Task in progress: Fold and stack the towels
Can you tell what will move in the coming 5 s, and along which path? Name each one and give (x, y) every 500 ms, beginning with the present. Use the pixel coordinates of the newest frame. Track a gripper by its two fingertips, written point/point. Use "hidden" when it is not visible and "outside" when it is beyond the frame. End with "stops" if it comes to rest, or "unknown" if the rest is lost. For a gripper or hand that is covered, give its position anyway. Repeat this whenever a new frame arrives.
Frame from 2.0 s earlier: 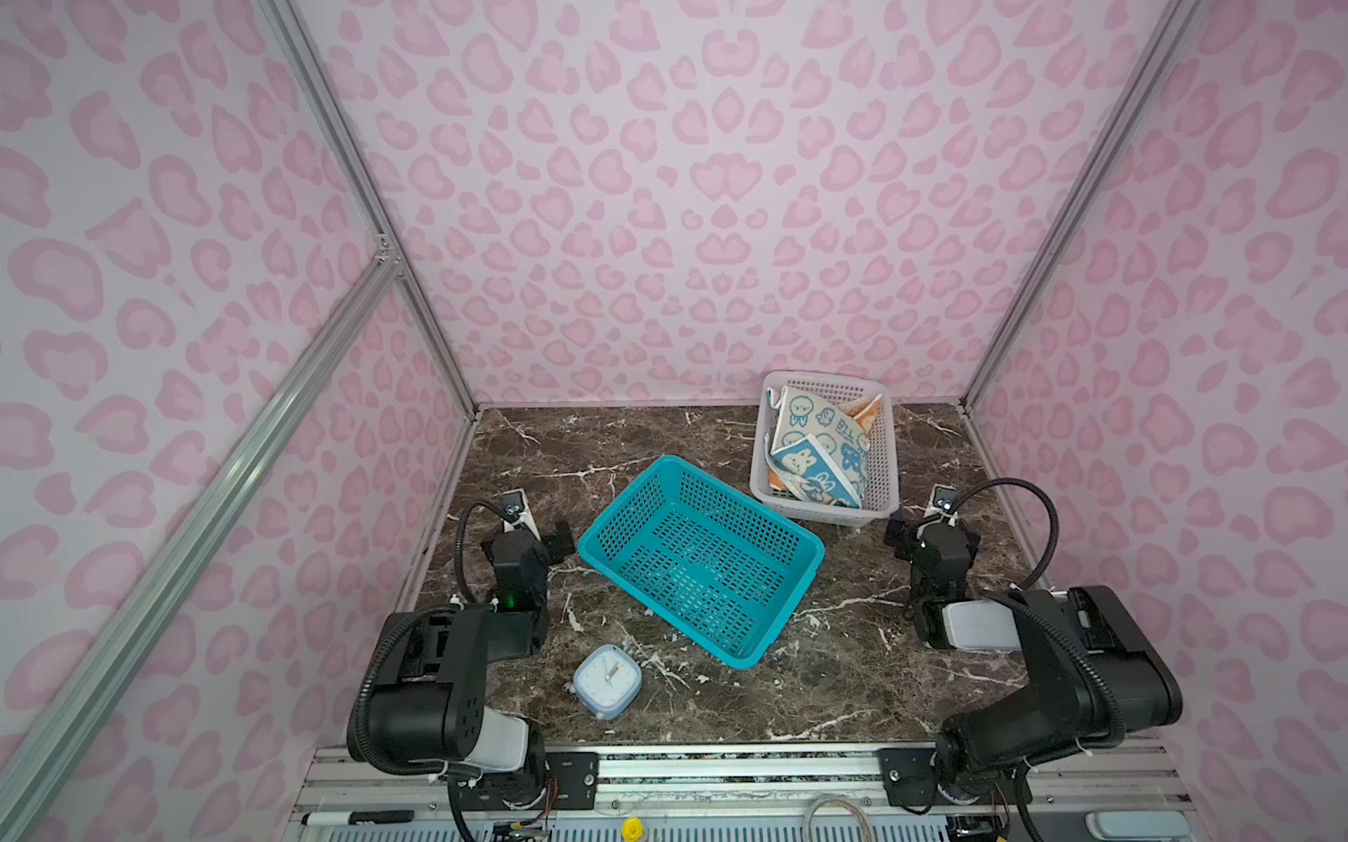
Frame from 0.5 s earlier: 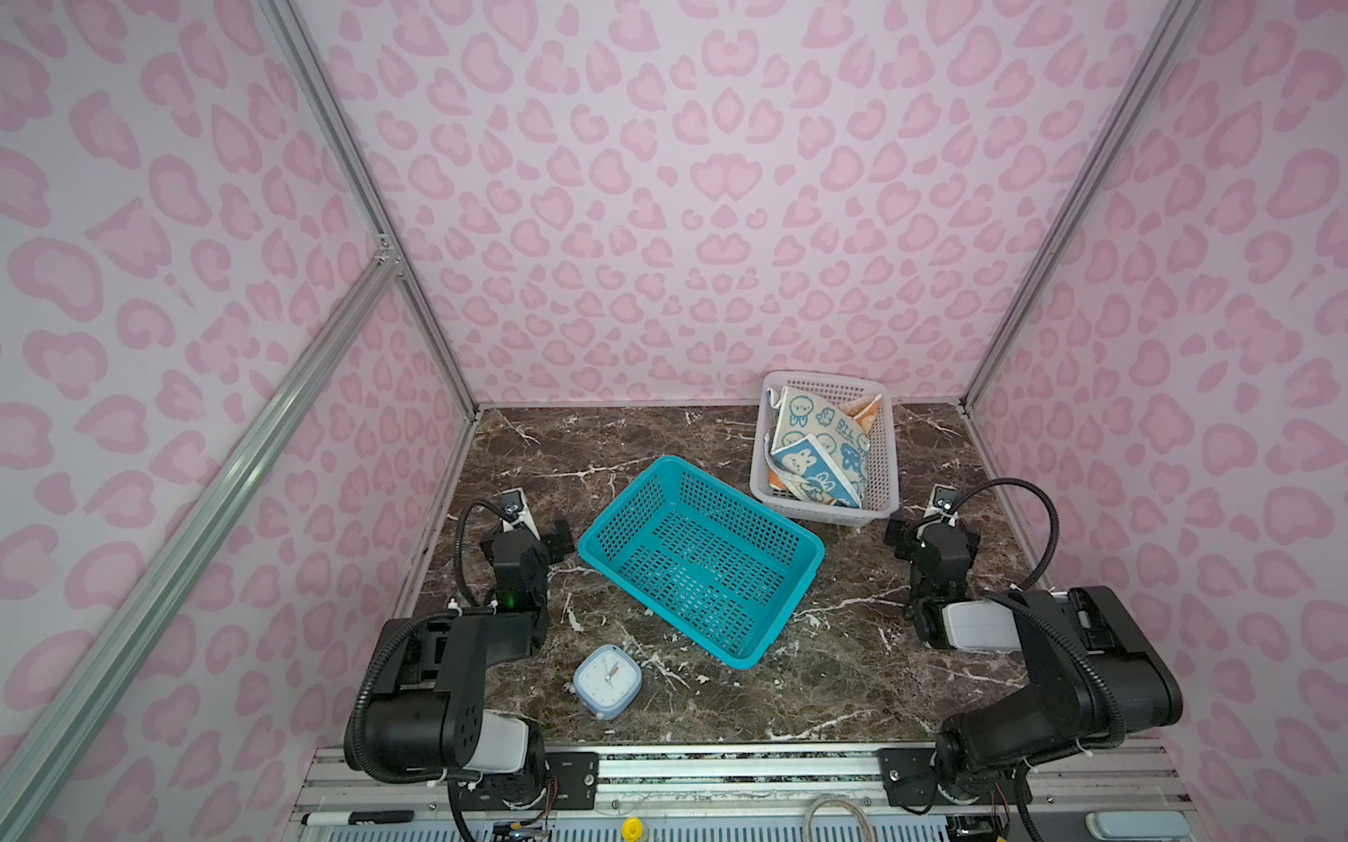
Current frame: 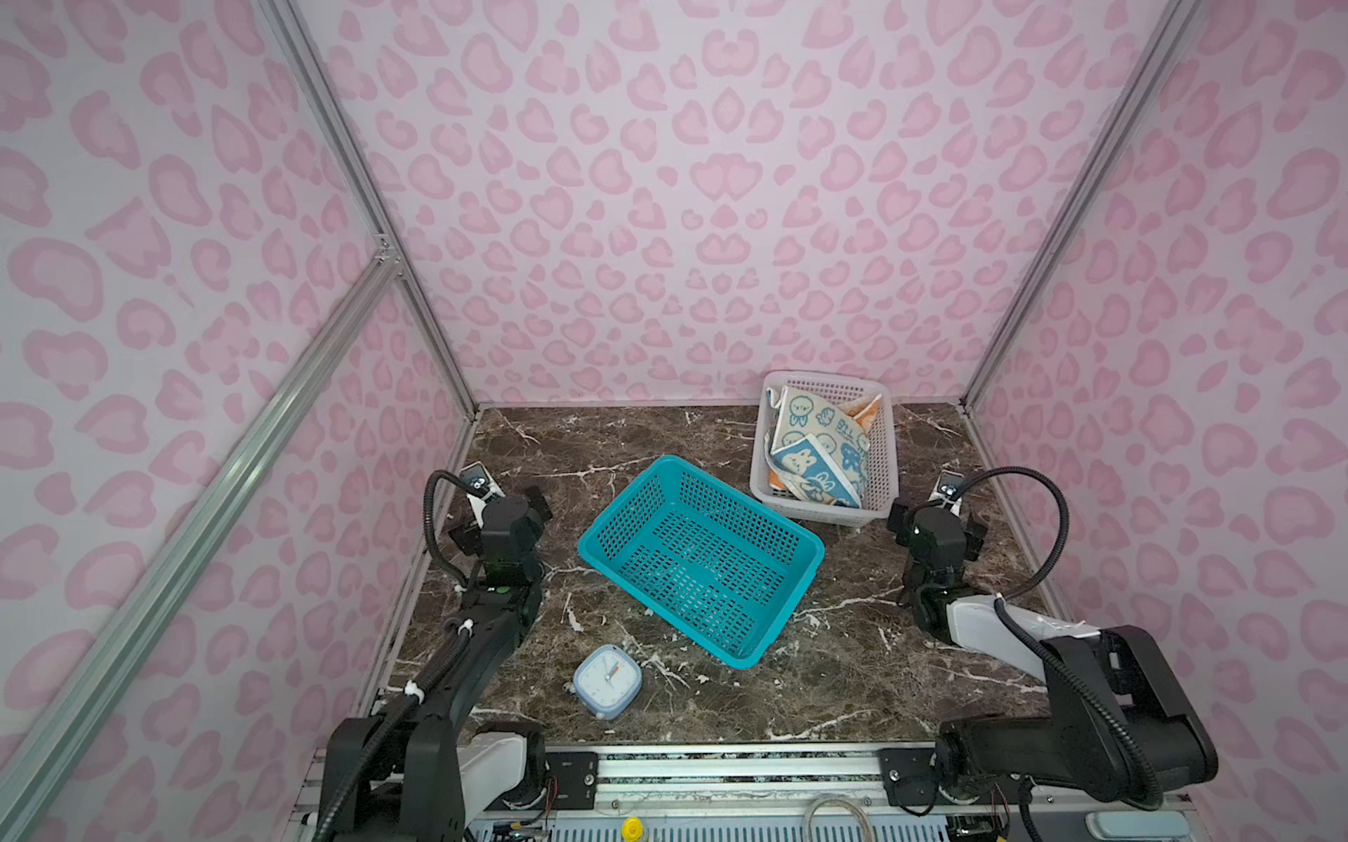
teal plastic basket: (699, 560) (699, 560) (699, 560) (689, 555) (641, 535) (620, 526) (613, 522) (603, 517) (578, 505) (552, 482) (543, 472)
robot's left gripper: (465, 508)/(520, 482) (503, 525)/(558, 502) (560, 536)/(611, 517) (576, 559)/(623, 539) (568, 585)/(610, 557) (567, 605)/(603, 565) (573, 590)/(584, 571) (575, 575)/(578, 569) (554, 562)/(556, 555) (526, 536)/(526, 529) (507, 517)/(508, 511)
robot's right gripper: (911, 495)/(969, 512) (901, 479)/(957, 500) (808, 556)/(854, 569) (763, 575)/(796, 585) (714, 541)/(739, 550) (688, 505)/(733, 519) (759, 526)/(814, 526) (803, 540)/(857, 542) (795, 521)/(849, 522) (787, 500)/(840, 500) (805, 514)/(857, 516)

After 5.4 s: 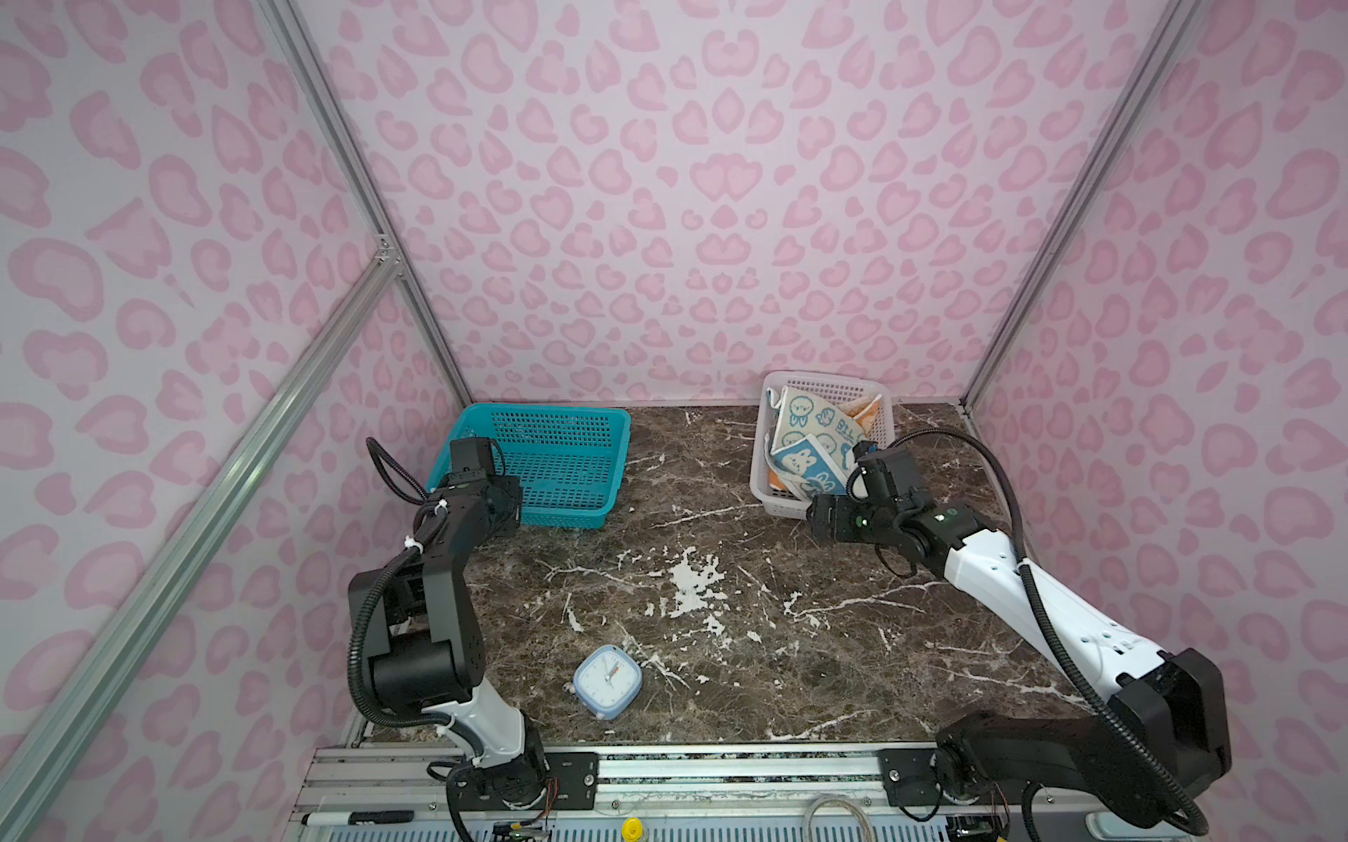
white plastic basket: (826, 448) (826, 448) (826, 448) (834, 452) (876, 451) (927, 463) stops
blue and cream bunny towel: (819, 448) (819, 448) (819, 448) (828, 454) (865, 455) (917, 467) (927, 469) (927, 469) (923, 465) (850, 433) (771, 463)
orange patterned towel: (828, 446) (828, 446) (828, 446) (835, 450) (871, 451) (921, 465) stops
robot's left gripper: (513, 513)/(514, 499) (521, 505)/(530, 465) (624, 468)/(661, 440) (661, 495)/(699, 470) (682, 492)/(719, 468) (708, 487)/(745, 464) (718, 482)/(756, 461) (739, 486)/(778, 468) (745, 475)/(784, 458) (726, 439)/(768, 425) (664, 437)/(706, 418)
robot's right gripper: (808, 513)/(860, 516) (794, 496)/(845, 500) (749, 449)/(795, 451) (752, 465)/(767, 465) (822, 483)/(828, 483) (869, 489)/(875, 489) (869, 470)/(919, 467) (908, 486)/(938, 495) (925, 461)/(926, 462) (827, 367)/(828, 367) (815, 382)/(816, 382)

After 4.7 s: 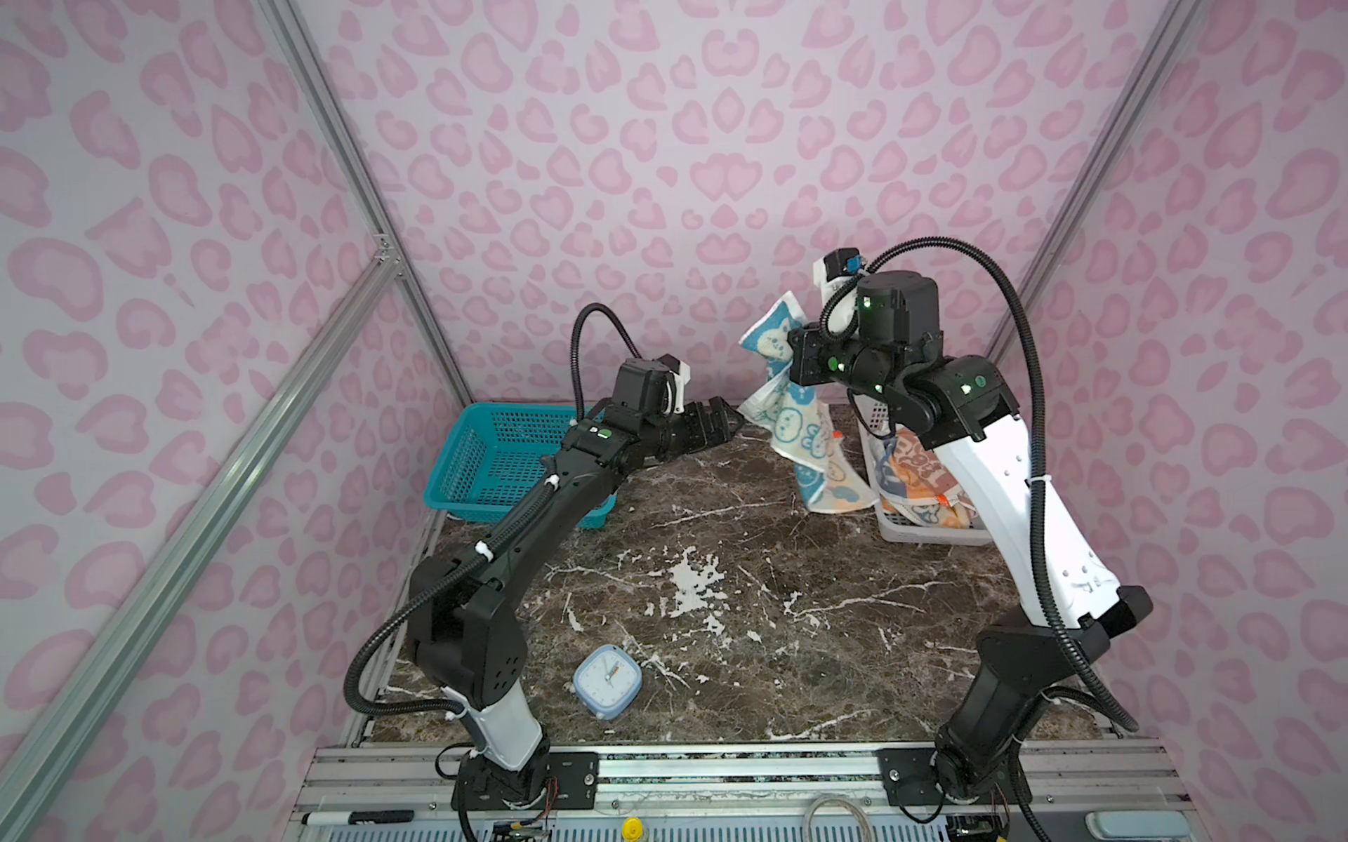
blue and cream bunny towel: (802, 413) (750, 497) (750, 505) (752, 501) (778, 513) (784, 511) (786, 509) stops
robot's left gripper: (699, 436)/(741, 420) (664, 446)/(705, 426) (653, 470)/(691, 445) (639, 475)/(675, 448) (671, 493)/(712, 472) (686, 510)/(729, 494) (684, 530)/(727, 519) (693, 538)/(720, 533) (699, 545)/(720, 545) (704, 547)/(714, 547) (723, 541)/(724, 541)
robot's right gripper: (791, 336)/(793, 336) (817, 430)/(824, 432) (733, 502)/(776, 505) (697, 528)/(737, 535) (767, 534)/(811, 536) (785, 597)/(818, 592) (805, 593)/(806, 593) (819, 592)/(821, 592) stops

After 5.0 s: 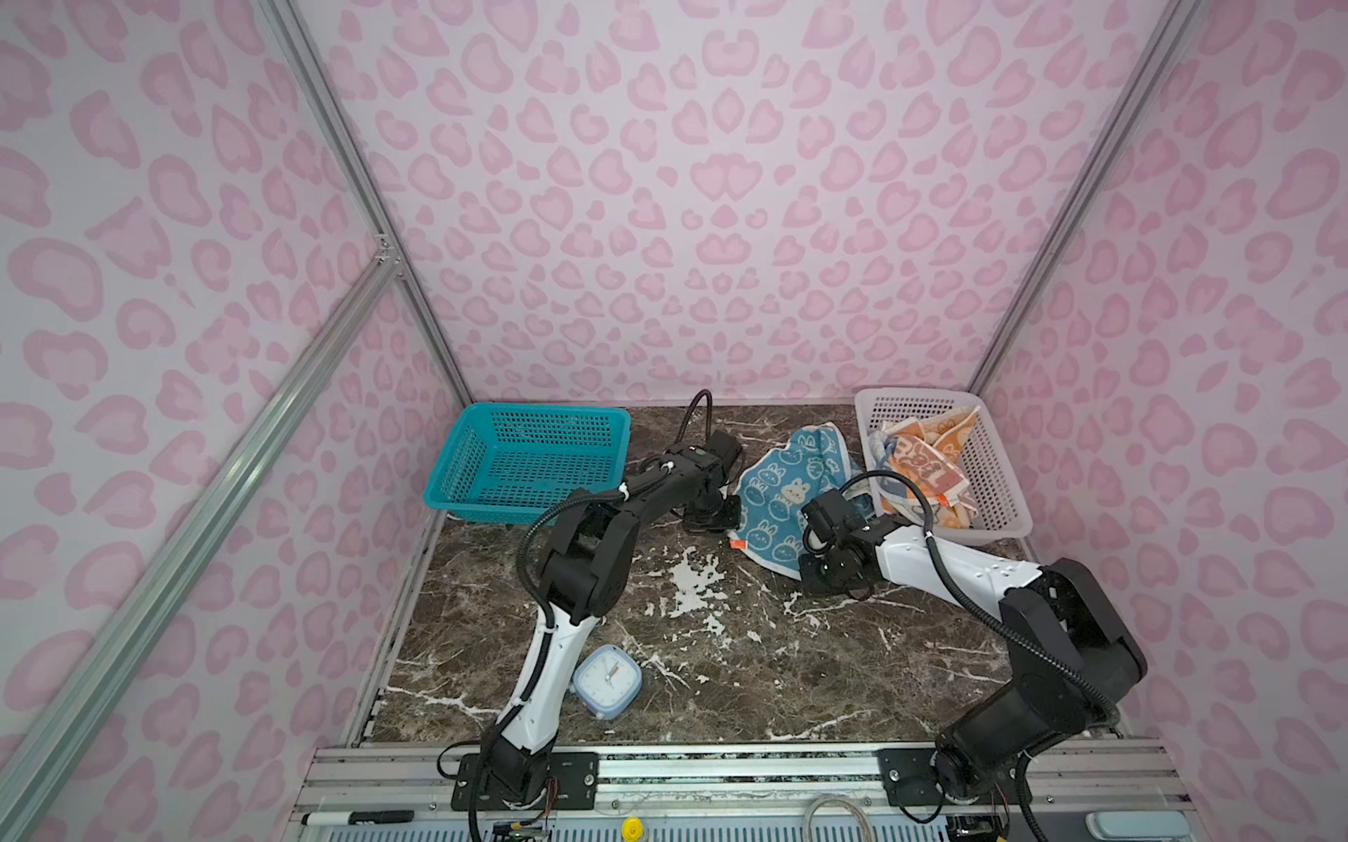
blue and cream bunny towel: (794, 503) (790, 505) (792, 505) (793, 505) (789, 490) (779, 466) (770, 441) (706, 403) (741, 453) (747, 504) (750, 520)
robot's left gripper: (723, 541)/(724, 541) (702, 533)/(717, 533) (704, 530)/(720, 530) (706, 536)/(718, 537) (721, 539)/(722, 539) (711, 469)/(712, 469) (691, 389)/(692, 389) (639, 309)/(641, 308) (618, 371)/(620, 370) (643, 368)/(644, 368) (669, 413)/(670, 413)
robot's right gripper: (813, 585)/(815, 584) (815, 584)/(817, 584) (818, 584)/(819, 583) (819, 585)/(821, 584) (819, 586)/(821, 586) (806, 517)/(808, 517) (816, 397)/(818, 397) (822, 384)/(824, 384) (845, 398)/(847, 397) (833, 373)/(834, 373) (799, 411)/(800, 411)

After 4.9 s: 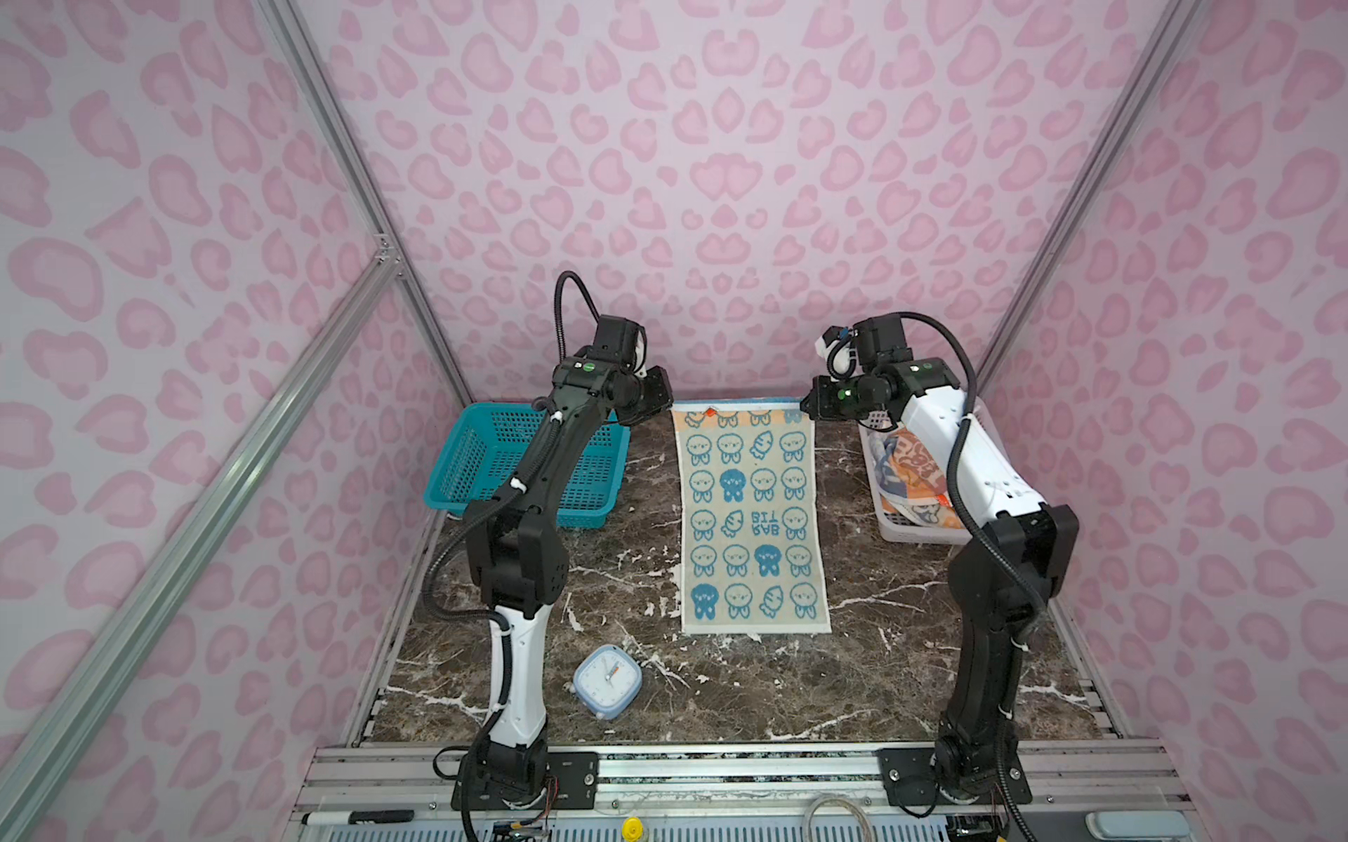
blue and cream bunny towel: (750, 518) (754, 533) (754, 541) (758, 546) (758, 543) (754, 528) stops
robot's left gripper: (669, 405)/(670, 404) (674, 489)/(675, 488) (677, 525)/(679, 524) (685, 548)/(687, 548) (692, 571)/(693, 571) (689, 549)/(690, 549) (677, 540)/(678, 539) (684, 564)/(685, 564) (682, 549)/(683, 549) (681, 568)/(682, 568) (671, 528)/(718, 521)
robot's right gripper: (802, 406)/(803, 407) (797, 471)/(798, 471) (809, 541)/(811, 542) (819, 550)/(820, 550) (825, 583)/(826, 583) (810, 554)/(812, 554) (807, 545)/(809, 545) (810, 575)/(812, 575) (814, 568)/(816, 569) (808, 588)/(809, 588) (791, 554)/(828, 557)

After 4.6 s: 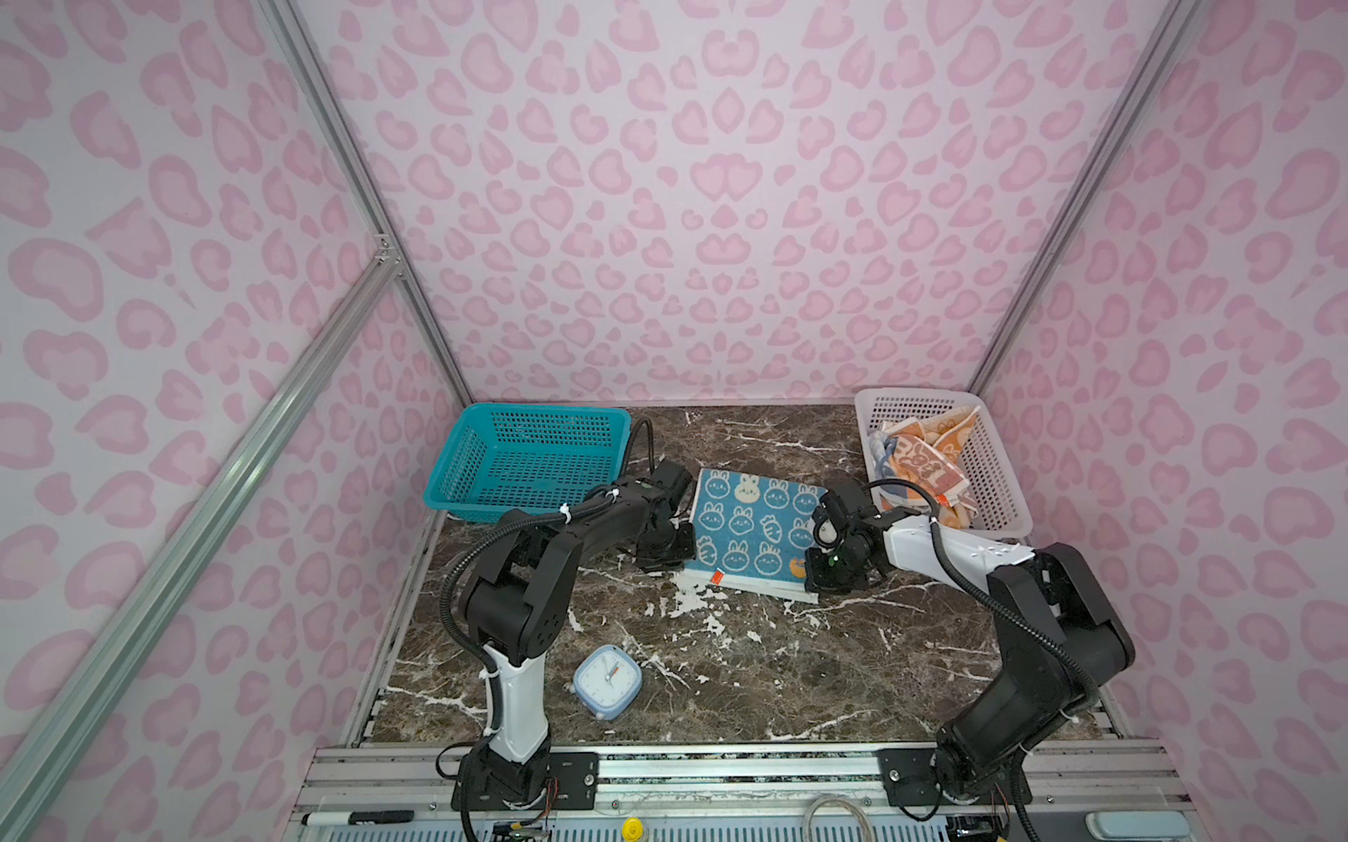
robot's left gripper: (681, 568)/(683, 568) (674, 516)/(723, 508) (702, 534)/(743, 515) (694, 560)/(734, 542) (677, 518)/(718, 496) (689, 488)/(725, 465) (683, 490)/(721, 470) (684, 471)/(724, 455) (683, 474)/(723, 459) (684, 475)/(724, 460) (672, 476)/(707, 467)
robot's right gripper: (806, 588)/(812, 589) (788, 546)/(825, 551) (762, 560)/(796, 574) (755, 563)/(790, 570) (774, 511)/(814, 518) (749, 453)/(779, 474) (760, 455)/(792, 474) (778, 459)/(806, 464) (782, 474)/(795, 475) (790, 473)/(797, 474) (795, 474)/(796, 474)

